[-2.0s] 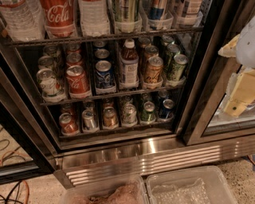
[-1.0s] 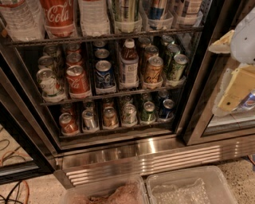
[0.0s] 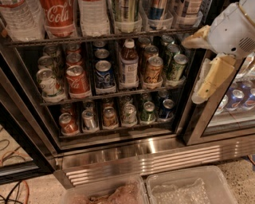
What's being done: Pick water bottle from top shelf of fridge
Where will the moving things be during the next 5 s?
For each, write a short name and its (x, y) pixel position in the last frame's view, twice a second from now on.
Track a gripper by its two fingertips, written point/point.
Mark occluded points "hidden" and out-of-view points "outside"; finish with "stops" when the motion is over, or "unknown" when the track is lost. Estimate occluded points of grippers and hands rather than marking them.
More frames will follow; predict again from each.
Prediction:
robot gripper with yellow fingers: (196, 100)/(183, 43) (192, 97)/(178, 39) (188, 94)/(174, 34) (176, 92)/(169, 33) (165, 89)/(162, 30) (157, 87)/(152, 26) (145, 89)/(142, 27) (140, 88)/(139, 27) (135, 84)/(137, 24) (128, 83)/(134, 20) (118, 82)/(129, 20)

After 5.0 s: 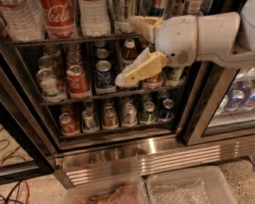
robot gripper with yellow fingers: (118, 82)/(129, 20) (109, 79)/(125, 18) (99, 77)/(120, 16) (92, 74)/(118, 15) (88, 71)/(118, 17) (88, 71)/(118, 17) (84, 68)/(116, 16) (79, 61)/(114, 10) (74, 57)/(111, 8) (68, 53)/(107, 7) (66, 49)/(106, 4)

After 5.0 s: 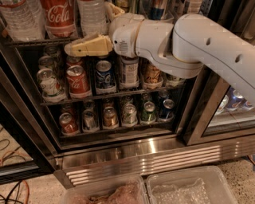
robot gripper with yellow fingers: (66, 49)/(106, 4) (70, 45)/(109, 2) (71, 44)/(110, 2) (69, 41)/(109, 2) (70, 37)/(108, 2) (70, 31)/(109, 1) (71, 26)/(110, 0) (72, 20)/(108, 0) (73, 14)/(107, 0) (74, 10)/(105, 0) (75, 10)/(104, 1)

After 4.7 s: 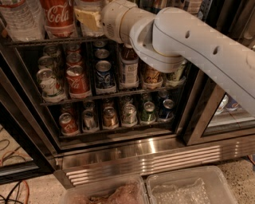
clear water bottle with red-edged label: (92, 13) (91, 13) (90, 13) (91, 12) (91, 10) (91, 8) (92, 6) (92, 5) (93, 3) stops
robot gripper with yellow fingers: (75, 11)/(104, 0) (75, 10)/(103, 1) (75, 10)/(102, 1) (76, 9)/(103, 1) (75, 7)/(103, 0) (75, 5)/(104, 0) (76, 3)/(105, 0) (76, 2)/(105, 0) (77, 1)/(106, 0) (77, 0)/(106, 0) (76, 4)/(105, 0)

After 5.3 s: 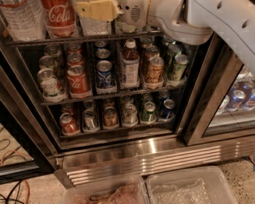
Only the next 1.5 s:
clear water bottle with red-edged label: (93, 4) (97, 8) (102, 15) (105, 19)
clear plastic bottle with reddish label: hidden (71, 42) (101, 138) (123, 198)
robot gripper with yellow fingers: (74, 7)/(103, 0) (80, 13)/(106, 2) (85, 24)/(109, 9) (89, 30)/(112, 14)

